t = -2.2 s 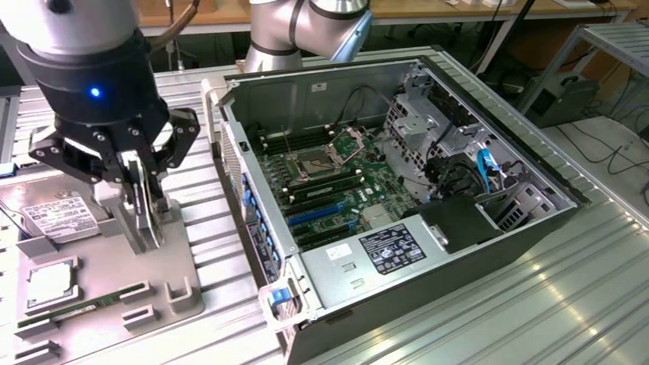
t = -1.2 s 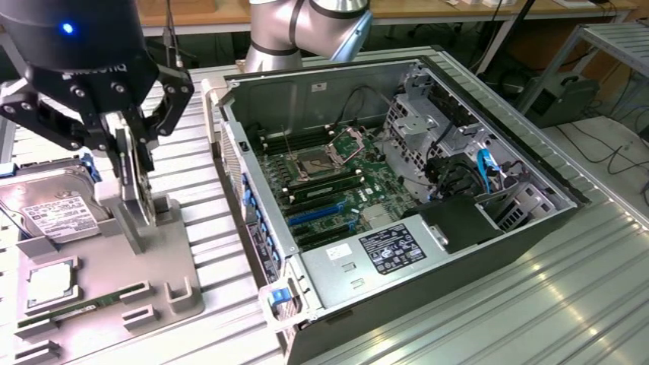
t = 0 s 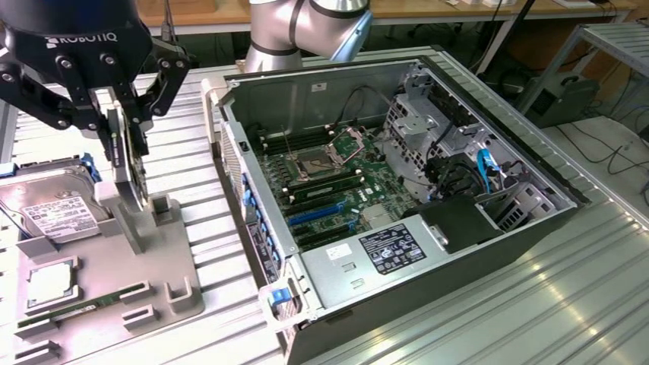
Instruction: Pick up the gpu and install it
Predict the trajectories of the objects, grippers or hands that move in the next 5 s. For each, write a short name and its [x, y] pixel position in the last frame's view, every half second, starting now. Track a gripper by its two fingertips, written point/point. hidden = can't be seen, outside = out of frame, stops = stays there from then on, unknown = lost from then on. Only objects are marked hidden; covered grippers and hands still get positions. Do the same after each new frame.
graphics card with black fan: [128, 157] [124, 148] [122, 143] [124, 143] [140, 140] [154, 137] [163, 135] [171, 133] [179, 132] [185, 131] [191, 130]
gripper: [141, 150]/[118, 154] [138, 144]/[116, 148] [136, 138]/[113, 142] [138, 138]/[115, 142] [152, 135]/[130, 139] [168, 133]/[146, 136] [176, 131]/[155, 135] [184, 130]/[163, 133] [190, 129]/[170, 132] [195, 128]/[175, 132] [201, 127]/[181, 130]

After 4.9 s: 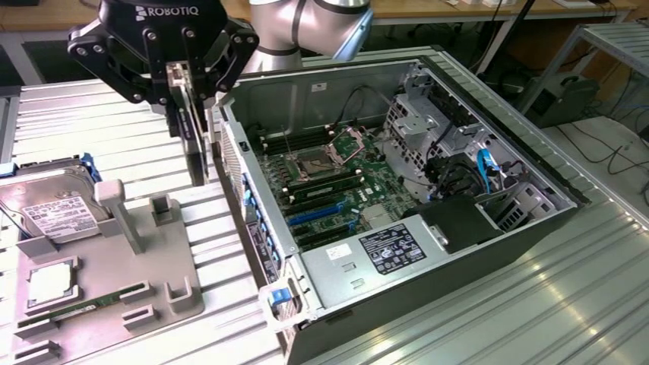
graphics card with black fan: [190, 130] [197, 128] [204, 127] [211, 126] [218, 124] [225, 123] [232, 122] [239, 120] [247, 119] [253, 119] [263, 116]
gripper: [200, 127]/[180, 131] [206, 126]/[186, 130] [213, 125]/[194, 128] [221, 124]/[202, 127] [228, 123]/[209, 126] [233, 122]/[215, 125] [239, 121]/[221, 124] [246, 119]/[228, 122] [253, 118]/[235, 121] [259, 117]/[242, 120] [267, 116]/[250, 119]

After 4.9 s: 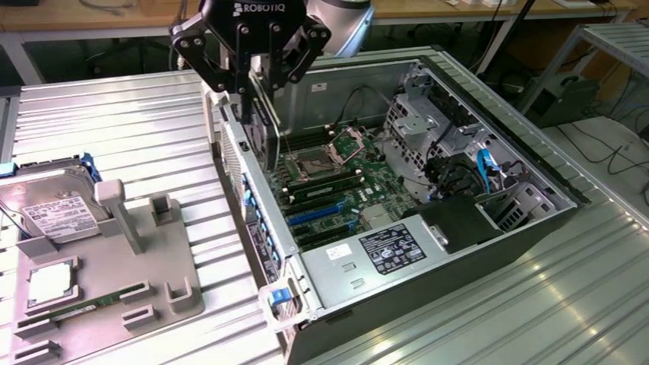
graphics card with black fan: [262, 117] [269, 116] [275, 115] [281, 114] [287, 113] [292, 112] [298, 111] [303, 109] [310, 109] [315, 108] [321, 107]
gripper: [266, 116]/[248, 119] [272, 115]/[254, 118] [278, 114]/[261, 117] [284, 113]/[267, 116] [289, 112]/[273, 115] [294, 111]/[278, 114] [299, 110]/[283, 113] [304, 110]/[288, 112] [310, 109]/[294, 111] [315, 108]/[300, 110] [321, 107]/[306, 109]

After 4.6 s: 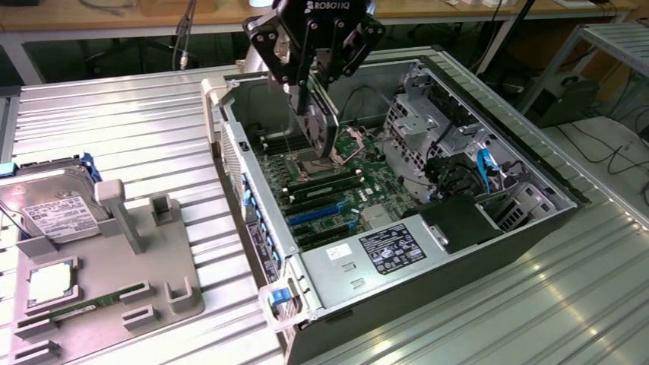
graphics card with black fan: [316, 107] [322, 106] [328, 105] [333, 104] [339, 103] [343, 103] [348, 102] [353, 101] stops
gripper: [316, 108]/[301, 110] [322, 107]/[307, 109] [327, 106]/[312, 108] [332, 105]/[318, 107] [338, 104]/[323, 106] [343, 103]/[329, 105] [348, 102]/[334, 104] [355, 101]/[341, 103] stops

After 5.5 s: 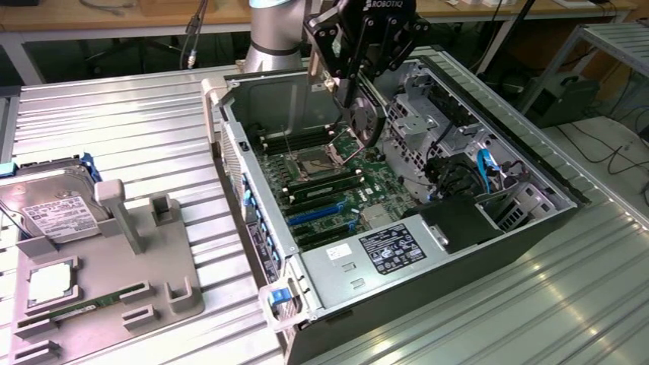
graphics card with black fan: [358, 100] [357, 99] [355, 98] [354, 98] [353, 96] [351, 95] [349, 94] [348, 93] stops

